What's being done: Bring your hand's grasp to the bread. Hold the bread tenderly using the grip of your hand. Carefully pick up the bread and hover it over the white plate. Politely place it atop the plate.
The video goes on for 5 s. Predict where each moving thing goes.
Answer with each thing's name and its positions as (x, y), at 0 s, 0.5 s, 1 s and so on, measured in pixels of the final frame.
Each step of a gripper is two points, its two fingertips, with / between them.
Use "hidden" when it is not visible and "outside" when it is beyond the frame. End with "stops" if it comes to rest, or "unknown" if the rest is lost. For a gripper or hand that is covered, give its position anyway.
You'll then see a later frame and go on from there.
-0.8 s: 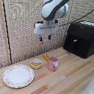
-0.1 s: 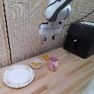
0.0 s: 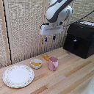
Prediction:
golden-brown bread piece: (46, 58) (46, 58) (46, 58) (46, 58) (46, 58) (47, 58) (48, 54) (47, 50) (42, 48) (37, 45) (30, 48)
gripper: (54, 40)/(47, 41) (54, 43)/(47, 44) (53, 47)/(46, 49) (52, 51)/(45, 53) (52, 56)/(45, 57) (52, 57)/(45, 59) (50, 57)/(46, 58) (50, 49)/(46, 49) (48, 42)/(43, 43) (41, 42)/(35, 43) (32, 46)/(26, 48)

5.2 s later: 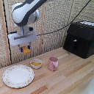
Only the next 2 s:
golden-brown bread piece: (26, 50) (20, 62) (20, 69) (19, 73) (19, 75)
gripper: (29, 49)/(22, 51) (22, 60)/(15, 63) (21, 71)/(15, 74) (21, 73)/(14, 75) (21, 75)/(15, 78)

